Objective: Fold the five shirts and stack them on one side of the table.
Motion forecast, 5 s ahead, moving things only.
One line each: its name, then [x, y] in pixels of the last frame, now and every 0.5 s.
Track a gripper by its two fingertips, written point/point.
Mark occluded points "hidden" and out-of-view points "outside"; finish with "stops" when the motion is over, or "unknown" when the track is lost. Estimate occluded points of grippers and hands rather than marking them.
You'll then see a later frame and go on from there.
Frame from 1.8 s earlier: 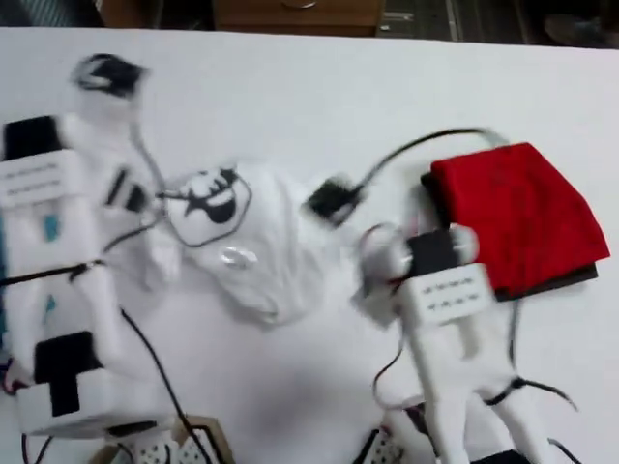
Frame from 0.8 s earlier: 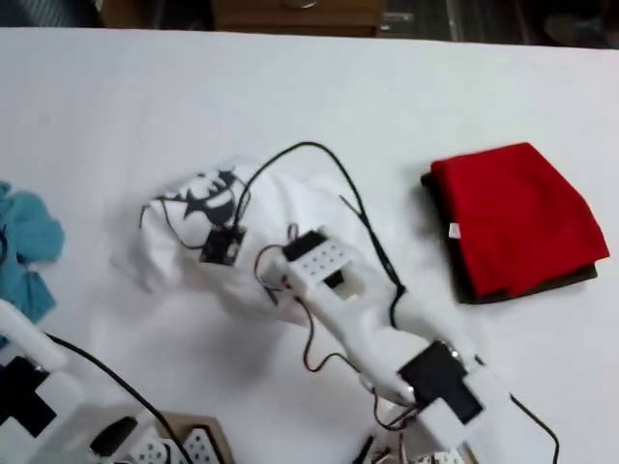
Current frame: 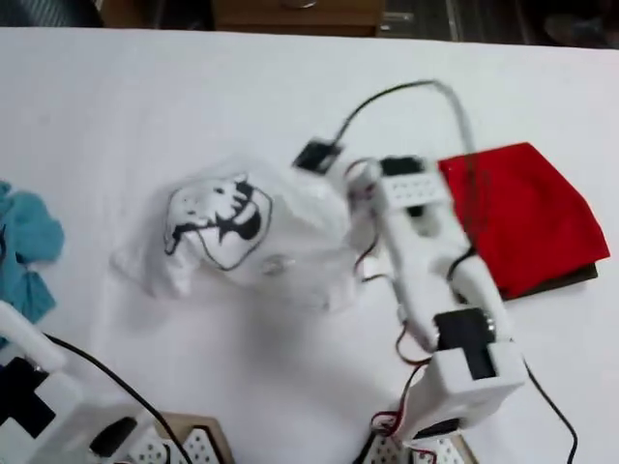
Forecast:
white printed T-shirt: [255, 235] [255, 236] [255, 237] [260, 232] [275, 224] [298, 213] [304, 210] [305, 210] [305, 210] [306, 206] [301, 209]
left gripper: outside outside outside outside outside [114, 239]/[148, 259] [205, 224]/[227, 258] [220, 218]/[235, 258] [228, 235]/[236, 271] [226, 233]/[231, 252] [209, 202]/[214, 211]
right gripper: [347, 213]/[353, 205] [287, 216]/[304, 194] [221, 297]/[233, 272] [273, 223]/[280, 214] [331, 157]/[339, 150] [367, 140]/[376, 133] [389, 138]/[398, 131] [394, 137]/[402, 130] [394, 137]/[402, 130] [394, 137]/[402, 130] [363, 148]/[373, 141]

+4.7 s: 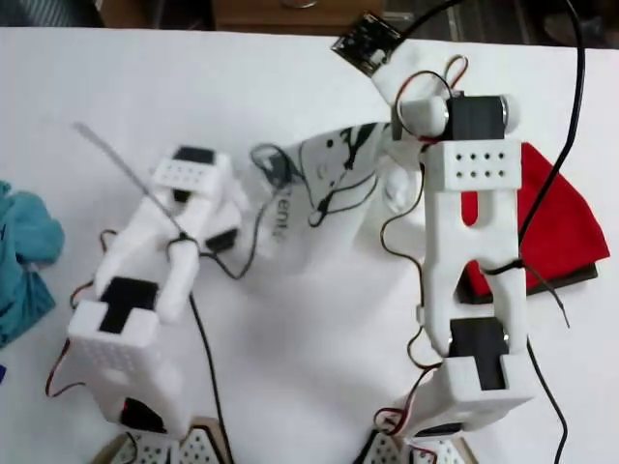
white printed T-shirt: [306, 204] [298, 213] [289, 226] [284, 235] [292, 234] [295, 233] [294, 230] [293, 227] stops
left gripper: [224, 224]/[228, 235] [198, 187]/[204, 194] [167, 180]/[173, 187] [149, 178]/[156, 183] [156, 183]/[164, 188] [134, 184]/[141, 189] [134, 185]/[142, 190] [134, 187]/[142, 192] [133, 186]/[141, 190] [131, 182]/[139, 187] [130, 179]/[137, 184]
right gripper: [394, 137]/[402, 130] [343, 156]/[353, 148] [344, 189]/[354, 181] [354, 205]/[363, 196] [358, 199]/[381, 182] [302, 277]/[320, 252] [313, 242]/[327, 224] [324, 207]/[333, 195] [317, 210]/[326, 198] [299, 238]/[311, 221] [280, 267]/[295, 245]

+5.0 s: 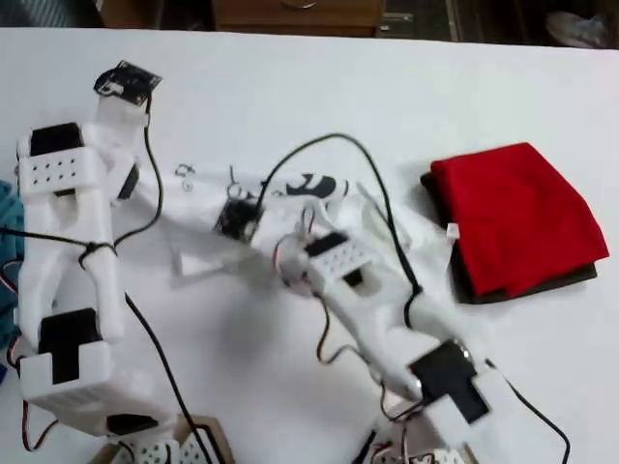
white printed T-shirt: [298, 226] [296, 225] [295, 223] [291, 217] [288, 211] [289, 210] [290, 211] [288, 205] [286, 217] [284, 229] [282, 236]
left gripper: [130, 179]/[137, 184] [130, 179]/[137, 184] [130, 179]/[137, 184] [130, 179]/[137, 184] [130, 179]/[137, 184] [129, 180]/[137, 185] [129, 180]/[137, 185] [130, 180]/[137, 185] [130, 205]/[138, 210] [130, 230]/[138, 234] [127, 243]/[135, 248]
right gripper: [280, 267]/[295, 245] [287, 248]/[298, 233] [293, 230]/[301, 221] [308, 203]/[315, 195] [310, 180]/[321, 170] [292, 190]/[309, 172] [283, 198]/[293, 187] [278, 146]/[285, 138] [294, 185]/[302, 177] [311, 224]/[319, 216] [351, 230]/[361, 221]

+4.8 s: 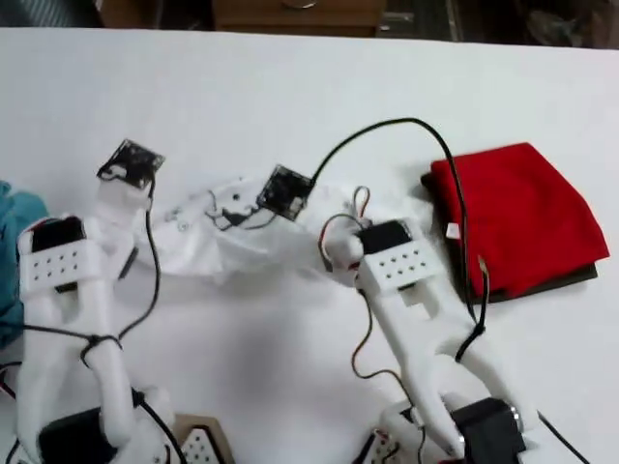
right gripper: [321, 247]/[329, 240] [383, 219]/[397, 207] [366, 279]/[381, 258] [358, 276]/[368, 261] [351, 263]/[358, 253] [340, 247]/[347, 238] [321, 260]/[327, 251] [316, 283]/[324, 271] [322, 302]/[333, 281] [318, 312]/[330, 286] [306, 316]/[318, 290]

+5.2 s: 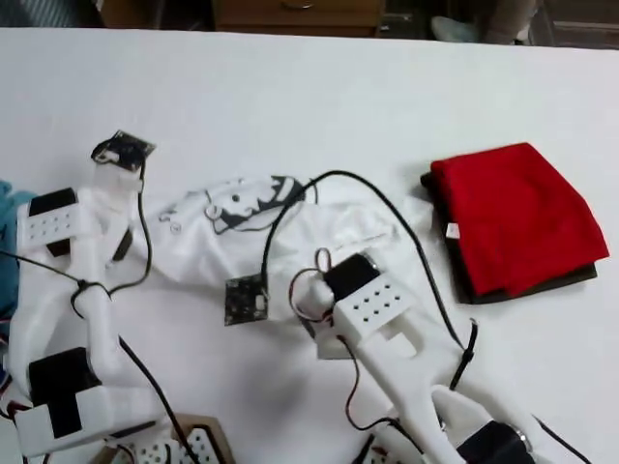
white printed T-shirt: [282, 245] [282, 245] [282, 244] [282, 240] [285, 230] [294, 219] [300, 208] [293, 187] [286, 166] [286, 153] [292, 167]
left gripper: [123, 238]/[131, 243] [123, 238]/[131, 243] [123, 238]/[131, 243] [122, 234]/[130, 239] [142, 195]/[149, 200] [168, 167]/[176, 173] [177, 155]/[185, 160] [156, 127]/[164, 133] [126, 106]/[136, 111] [96, 99]/[107, 105] [86, 111]/[98, 116]
right gripper: [302, 317]/[313, 291] [302, 315]/[310, 300] [313, 301]/[318, 291] [326, 264]/[332, 255] [341, 210]/[348, 202] [370, 175]/[378, 167] [400, 148]/[410, 141] [431, 99]/[442, 93] [464, 51]/[477, 46] [492, 18]/[509, 15] [509, 17]/[529, 14]

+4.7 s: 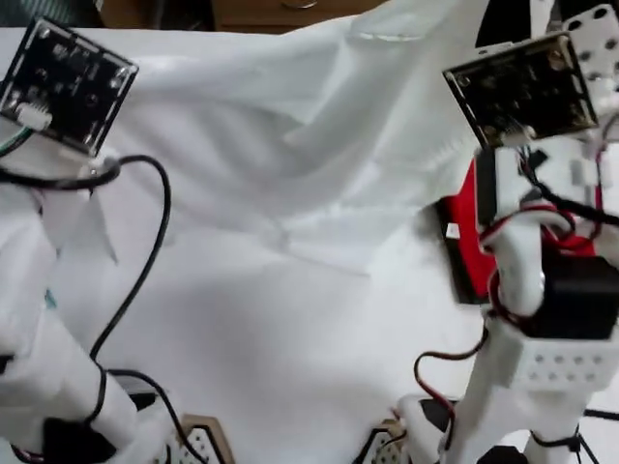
white printed T-shirt: [286, 148] [296, 180] [306, 211] [311, 233] [296, 212] [295, 224] [293, 238] [290, 245] stops
left gripper: [84, 97]/[96, 102] [88, 120]/[100, 126] [92, 143]/[103, 149] [104, 158]/[115, 163] [149, 139]/[158, 145] [152, 170]/[160, 176] [150, 210]/[158, 217] [153, 246]/[162, 256] [155, 261]/[163, 271] [148, 254]/[157, 263] [144, 238]/[162, 255]
right gripper: [503, 5]/[522, 2] [514, 26]/[533, 23] [524, 46]/[544, 43] [513, 62]/[532, 59] [414, 60]/[426, 53] [391, 115]/[400, 109] [387, 189]/[397, 182] [386, 254]/[394, 248] [391, 279]/[398, 272] [399, 287]/[407, 281] [395, 290]/[404, 281]

